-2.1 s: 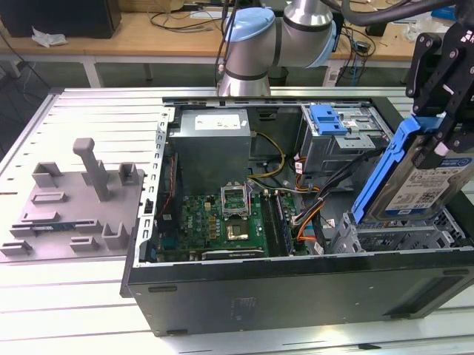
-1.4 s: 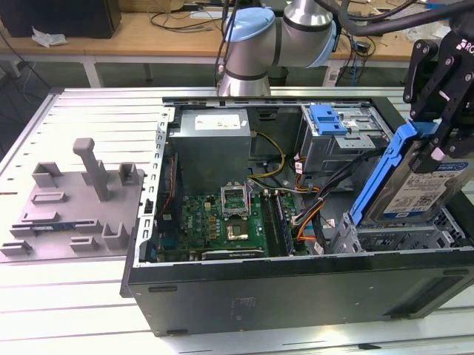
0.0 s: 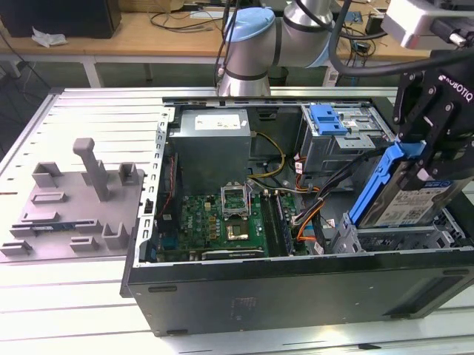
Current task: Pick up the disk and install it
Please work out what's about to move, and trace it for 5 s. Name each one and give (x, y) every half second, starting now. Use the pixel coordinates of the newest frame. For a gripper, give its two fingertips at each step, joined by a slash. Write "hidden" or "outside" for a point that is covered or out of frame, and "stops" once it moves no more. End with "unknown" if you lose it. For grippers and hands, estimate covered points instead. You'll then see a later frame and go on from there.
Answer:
hard disk in blue caddy: (404, 191) (402, 193) (398, 199) (391, 211) (384, 223) (378, 235) stops
gripper: (394, 168)/(405, 186) (392, 171)/(403, 189) (391, 173)/(401, 191) (389, 176)/(400, 194) (387, 179)/(397, 197) (385, 178)/(398, 202) (383, 174)/(401, 205) (383, 175)/(401, 205) (383, 175)/(401, 205) (383, 174)/(400, 205) (381, 172)/(399, 200)

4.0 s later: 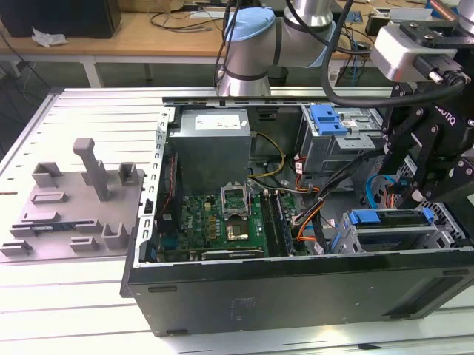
gripper: (383, 175)/(401, 205) (383, 174)/(400, 205) (381, 172)/(399, 200) (377, 166)/(396, 191) (373, 158)/(392, 177) (373, 156)/(393, 173) (374, 150)/(394, 166) (383, 149)/(404, 165) (398, 149)/(420, 164) (405, 153)/(430, 167) (413, 153)/(440, 167)

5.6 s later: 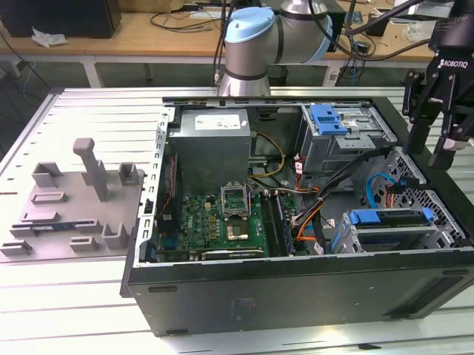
gripper: (411, 155)/(434, 168) (409, 155)/(431, 168) (413, 154)/(434, 166) (418, 155)/(437, 167) (417, 157)/(434, 168) (416, 161)/(432, 172) (412, 163)/(427, 174) (409, 164)/(424, 175) (409, 169)/(417, 175) (408, 171)/(416, 177) (407, 172)/(414, 179)

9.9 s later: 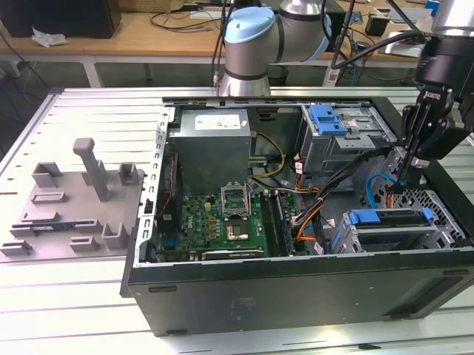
gripper: (404, 180)/(406, 182) (406, 180)/(407, 181) (408, 183)/(410, 185) (410, 189)/(412, 191) stops

